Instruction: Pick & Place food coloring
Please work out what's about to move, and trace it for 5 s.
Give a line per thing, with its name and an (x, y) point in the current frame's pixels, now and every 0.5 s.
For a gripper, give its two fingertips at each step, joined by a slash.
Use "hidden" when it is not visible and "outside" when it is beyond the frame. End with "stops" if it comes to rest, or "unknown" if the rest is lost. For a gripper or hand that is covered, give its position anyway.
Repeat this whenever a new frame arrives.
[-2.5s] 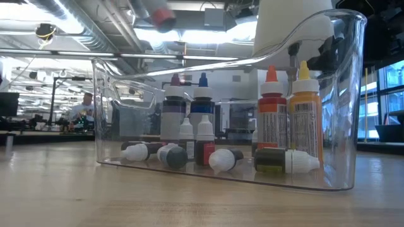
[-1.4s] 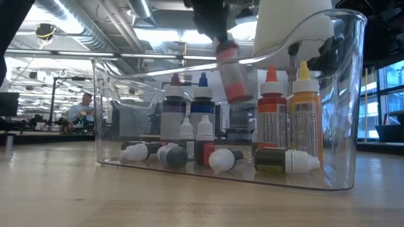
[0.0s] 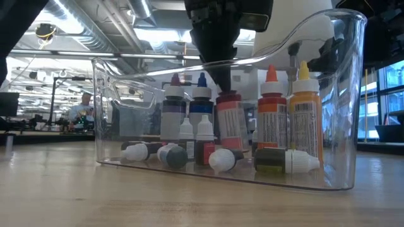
large pink food coloring bottle: (231, 115) (233, 116) (234, 116) (234, 116) (229, 116) (207, 118) (188, 118) (182, 118) stops
clear plastic bin: (230, 113) (230, 113) (230, 113) (230, 113) (224, 114) (198, 114) (174, 115) (166, 115) stops
robot's left gripper: (226, 93)/(226, 90) (226, 94)/(226, 90) (208, 51)/(207, 46) outside (138, 51)/(133, 40) (119, 103)/(113, 95) (92, 106)/(82, 95) (80, 106)/(72, 96) (99, 44)/(92, 33) stops
robot's right gripper: (315, 62)/(305, 67) (316, 63)/(305, 67) (320, 62)/(308, 68) (366, 48)/(344, 59) (371, 77)/(349, 87) (332, 101)/(318, 107) (274, 115)/(271, 116) (289, 114)/(283, 117) (331, 60)/(321, 66) (319, 66)/(311, 71) (293, 94)/(286, 97)

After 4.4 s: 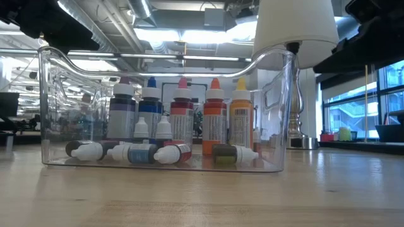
small orange food coloring bottle: (257, 142) (257, 142) (257, 142) (257, 142) (257, 142) (262, 133) (263, 74) (240, 19) (232, 67) (233, 91) (226, 131)
robot's left gripper: (99, 45)/(92, 36) (99, 45)/(93, 35) (99, 44)/(93, 35) (99, 44)/(93, 35) (99, 44)/(93, 35) (99, 44)/(93, 35) (99, 44)/(93, 35) (99, 44)/(93, 35) (91, 43)/(80, 31) stops
robot's right gripper: (323, 63)/(315, 68) (295, 83)/(290, 87) (277, 121)/(267, 120) (263, 141)/(250, 138) (259, 151)/(251, 148) (260, 149)/(257, 148) (272, 100)/(271, 100) (241, 12)/(238, 15) (228, 86)/(225, 86) (235, 99)/(232, 99) (240, 96)/(234, 96)

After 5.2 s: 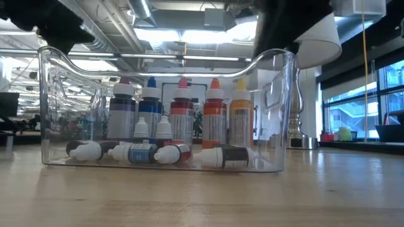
robot's left gripper: (93, 39)/(83, 26) outside (98, 24)/(87, 11) (102, 42)/(91, 30) (103, 43)/(93, 32) (104, 46)/(95, 36) stops
robot's right gripper: (258, 67)/(251, 67) (309, 33)/(300, 38) (313, 44)/(306, 50) (315, 56)/(310, 61) (314, 65)/(311, 69) (309, 68)/(307, 70) stops

